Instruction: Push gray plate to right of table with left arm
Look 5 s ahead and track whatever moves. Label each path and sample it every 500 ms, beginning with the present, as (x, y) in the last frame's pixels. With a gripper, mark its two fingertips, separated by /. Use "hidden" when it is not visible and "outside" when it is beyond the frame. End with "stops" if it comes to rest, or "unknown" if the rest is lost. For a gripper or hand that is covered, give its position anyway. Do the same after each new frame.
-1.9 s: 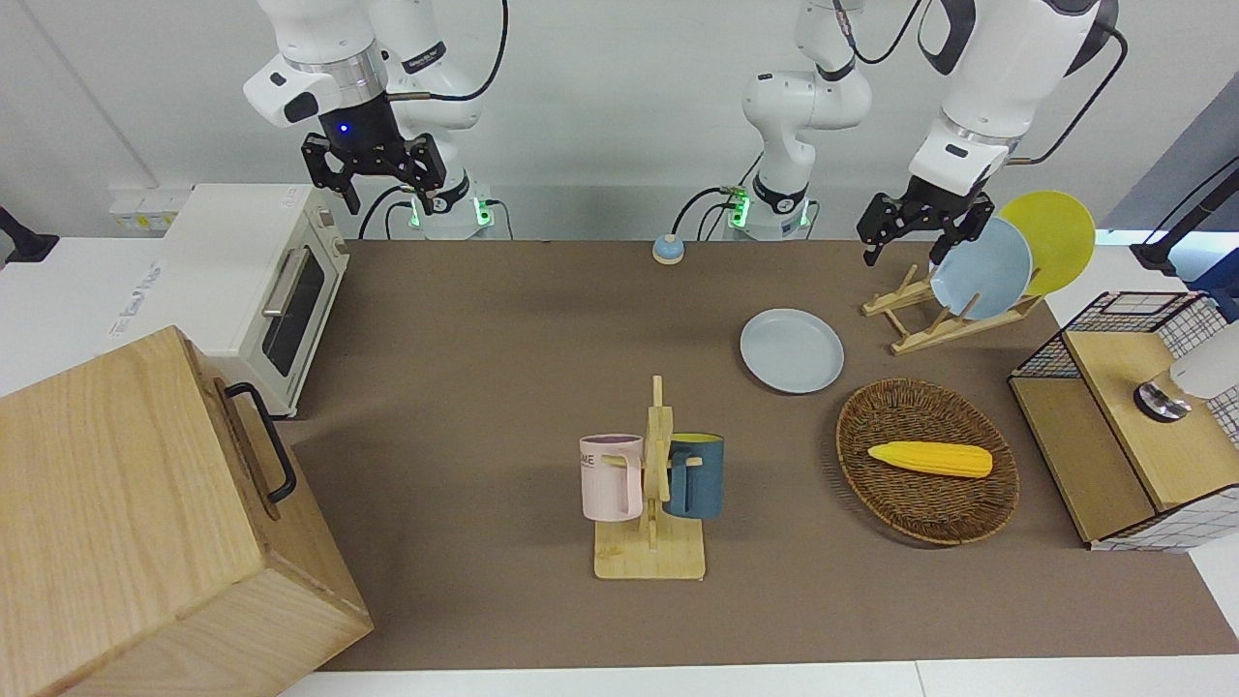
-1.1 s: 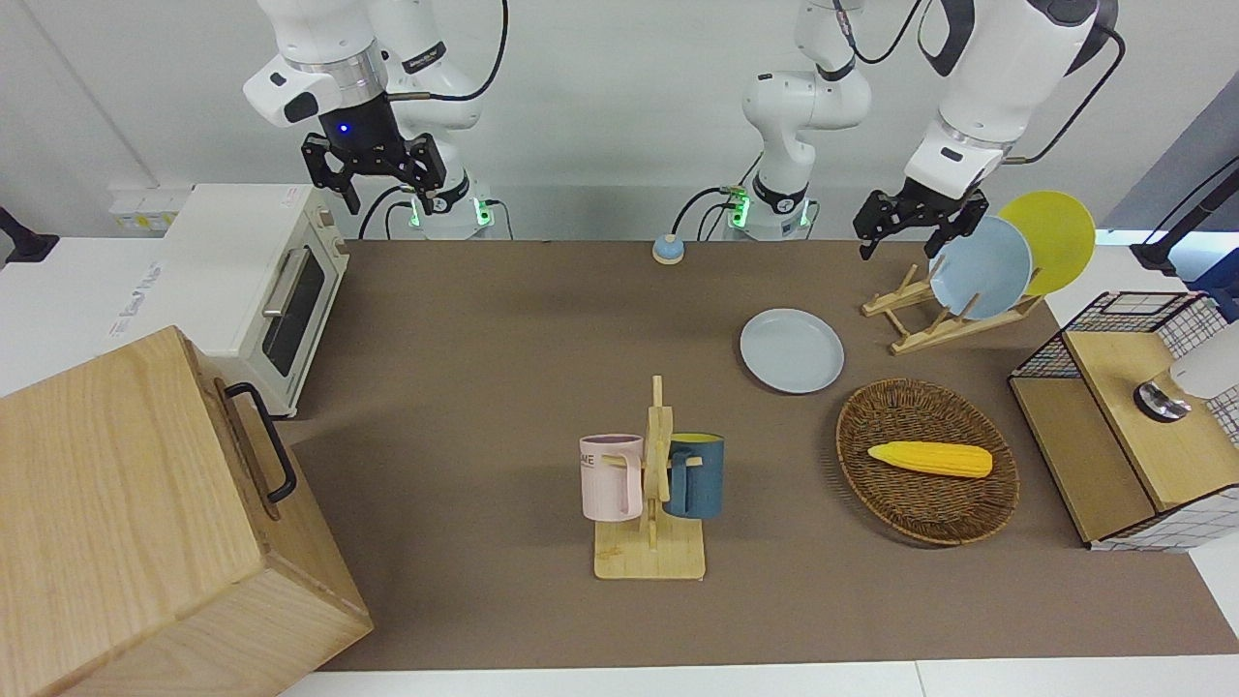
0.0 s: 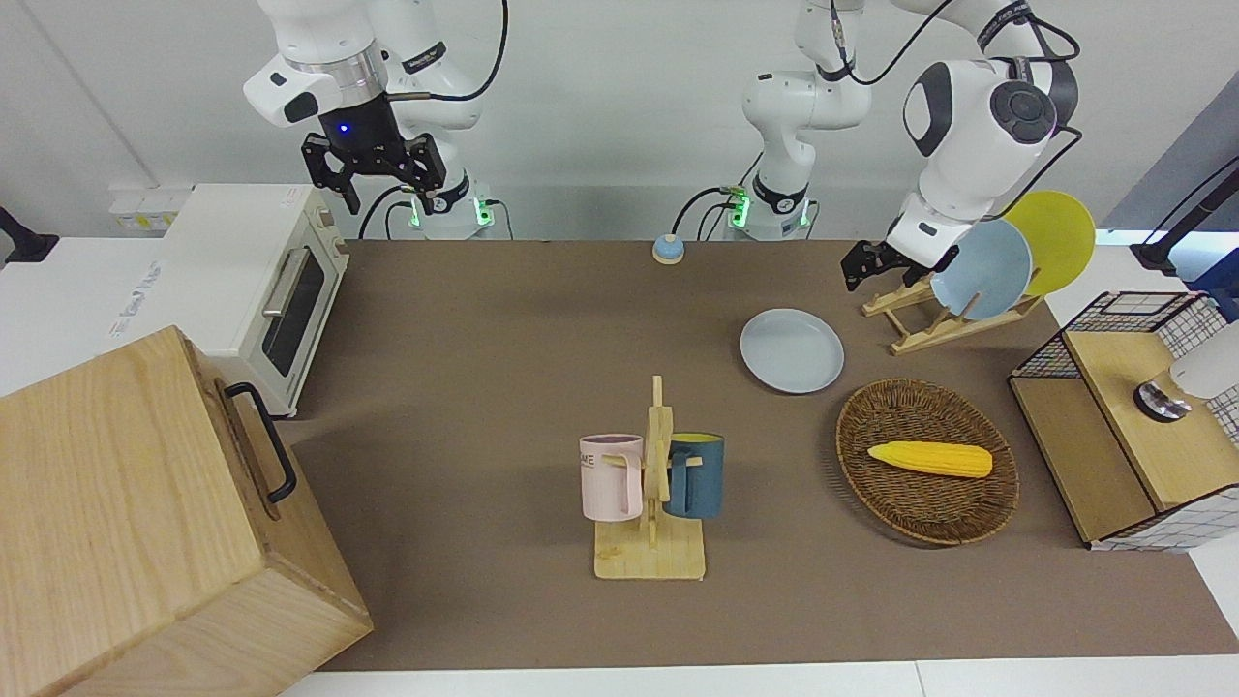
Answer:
gray plate: (792, 350) (792, 350) (792, 350) (792, 350) (792, 350) (788, 351) (781, 353) (775, 354) (732, 358) (691, 354) (648, 350)
robot's left gripper: (852, 286)/(905, 282) (861, 309)/(911, 306) (848, 329)/(893, 326) (837, 339)/(878, 335) (828, 342)/(862, 338) (825, 343)/(845, 341) (831, 343)/(833, 342) (814, 344)/(816, 344) (768, 344)/(769, 344) (726, 339)/(727, 338) (686, 336)/(687, 336)

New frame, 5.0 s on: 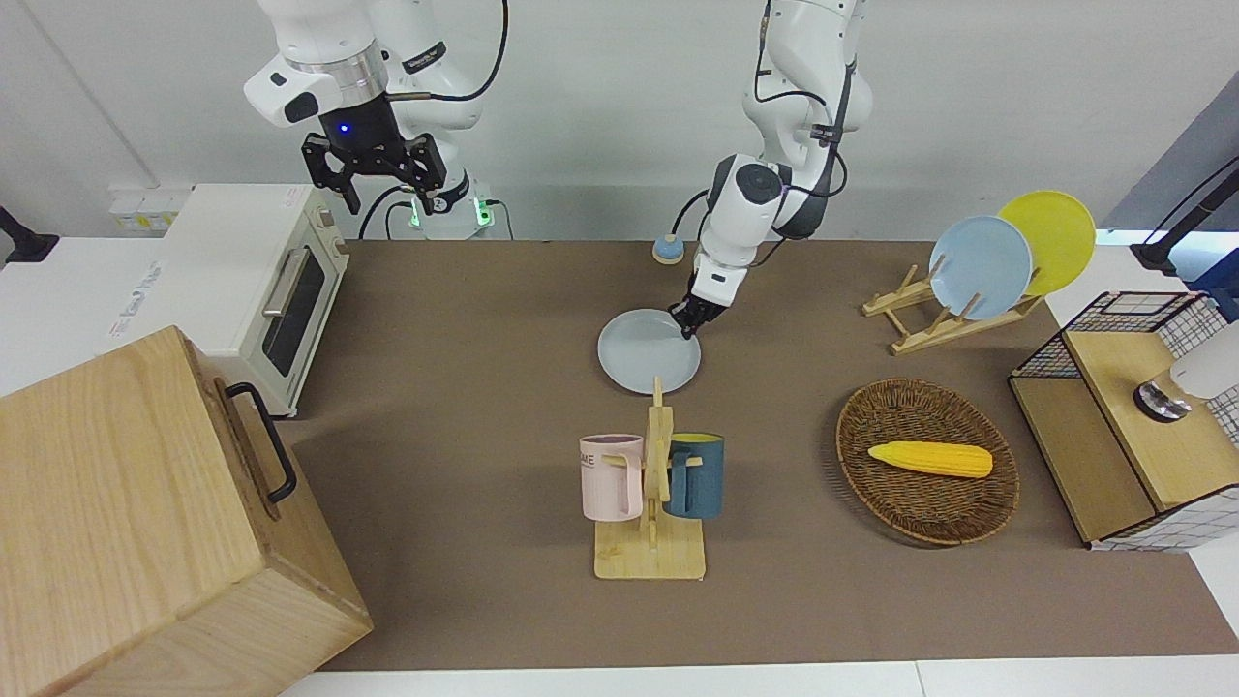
gray plate: (648, 350) (626, 348) (606, 345) (586, 340) (573, 339) (562, 340) stops
robot's left gripper: (686, 336)/(687, 336) (664, 333)/(665, 332) (643, 329)/(644, 328) (623, 325)/(625, 325) (609, 325)/(610, 325) (600, 326)/(602, 325) (589, 328)/(601, 324) (577, 328)/(613, 317) (593, 323)/(631, 312) (631, 319)/(673, 311) (688, 305)/(736, 298)

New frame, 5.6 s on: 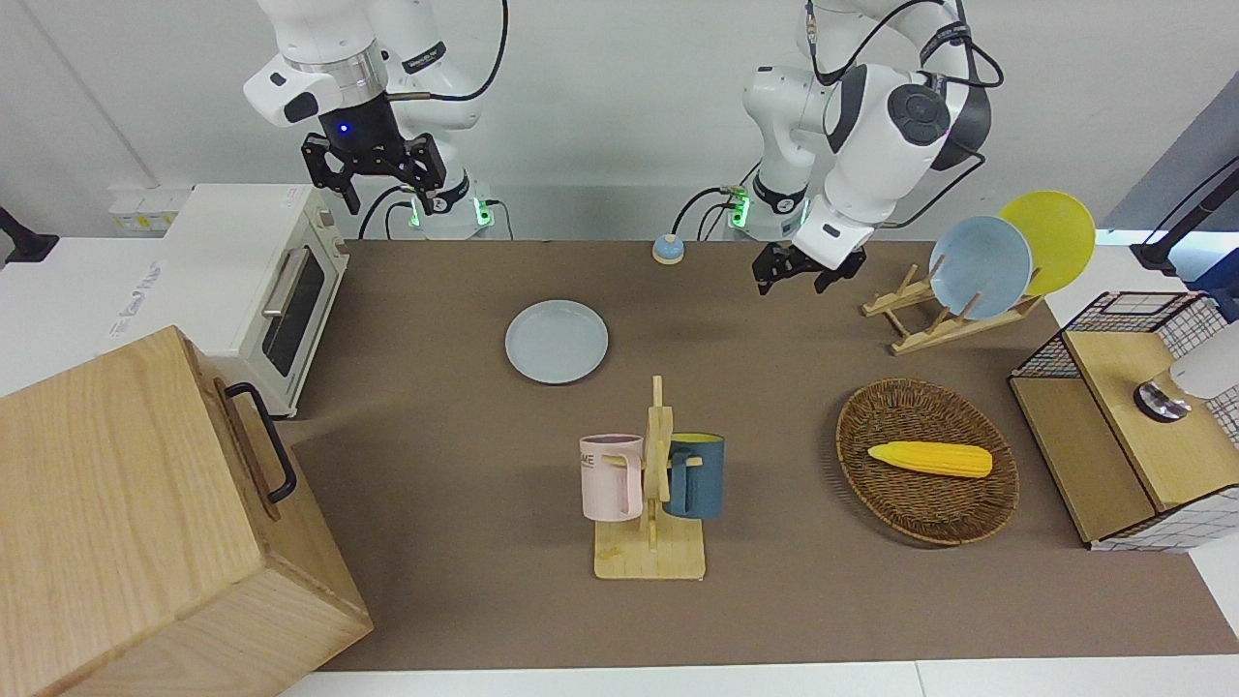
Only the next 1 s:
robot's left gripper: (766, 290)/(818, 288) (827, 264)/(880, 261) (877, 247)/(931, 240)

